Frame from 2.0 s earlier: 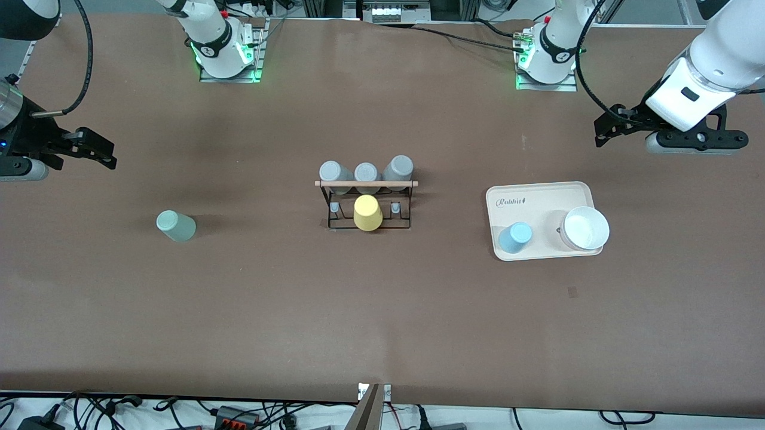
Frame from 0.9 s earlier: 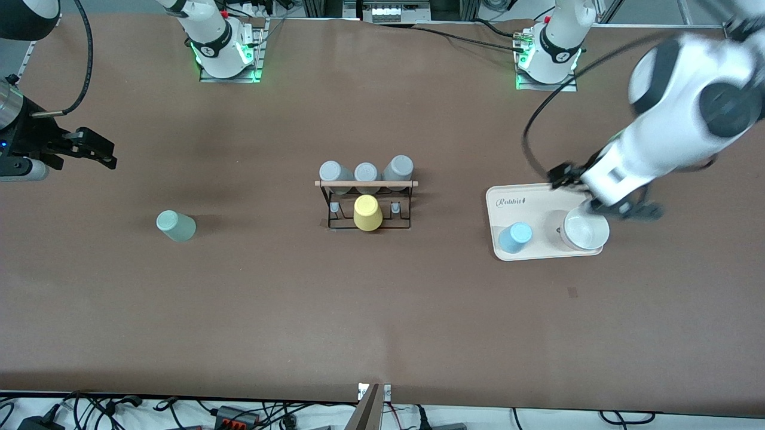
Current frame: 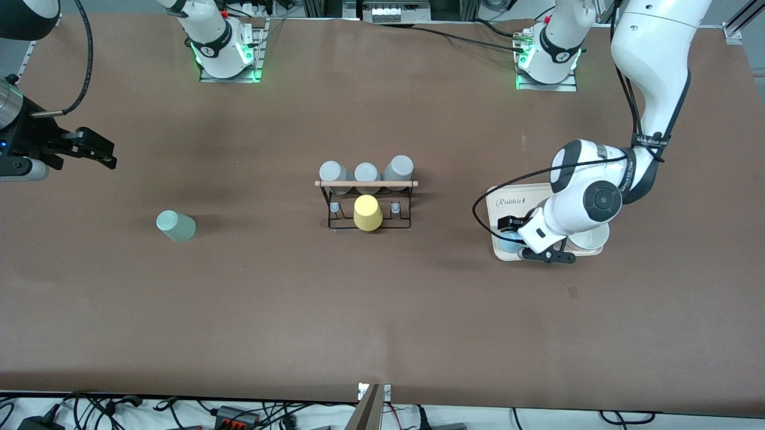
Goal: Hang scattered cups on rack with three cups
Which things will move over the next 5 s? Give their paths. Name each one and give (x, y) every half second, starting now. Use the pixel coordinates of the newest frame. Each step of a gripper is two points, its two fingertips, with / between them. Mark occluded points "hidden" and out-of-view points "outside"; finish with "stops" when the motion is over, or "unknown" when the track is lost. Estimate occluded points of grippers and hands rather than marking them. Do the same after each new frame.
light blue cup: (515, 237) (515, 237) (515, 237) (506, 237) (452, 213) (410, 210) (400, 211) hidden hidden (396, 214) (396, 214)
robot's left gripper: (503, 230)/(534, 233) (504, 232)/(536, 236) (509, 235)/(530, 238) (502, 232)/(525, 236) (447, 206)/(472, 202) (402, 211)/(426, 206) (392, 208)/(416, 204) (388, 210)/(411, 207) (385, 209)/(409, 206) (453, 233)/(489, 221) (558, 188)/(601, 173)
robot's right gripper: (63, 165)/(112, 164) (67, 165)/(116, 164) (66, 165)/(115, 164) (66, 165)/(114, 164) (65, 165)/(114, 164) (74, 177)/(121, 177) (100, 202)/(140, 203) (138, 219)/(173, 219) (148, 224)/(181, 224) (152, 221)/(183, 222) (157, 225)/(179, 225)

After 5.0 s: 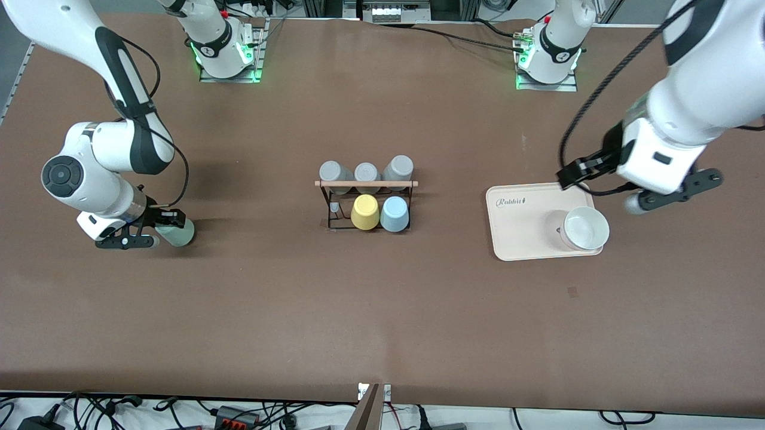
pale green cup: (174, 229) (217, 221) (263, 217) (309, 214) (328, 213) (332, 213) stops
robot's left gripper: (561, 186)/(604, 171) (560, 178)/(604, 170) (591, 174)/(636, 171) (587, 176)/(633, 174) (573, 171)/(618, 169) (534, 150)/(580, 154) (556, 148)/(602, 149) (593, 167)/(638, 164) (581, 161)/(627, 160) (578, 153)/(625, 152) (578, 151)/(624, 150)
robot's right gripper: (157, 225)/(179, 225) (197, 216)/(223, 214) (260, 212)/(286, 213) (298, 206)/(323, 210) (314, 198)/(339, 202) (320, 205)/(344, 208) (323, 207)/(347, 210) (301, 214)/(338, 219) (197, 219)/(239, 224) (76, 206)/(123, 207) (63, 175)/(109, 176)

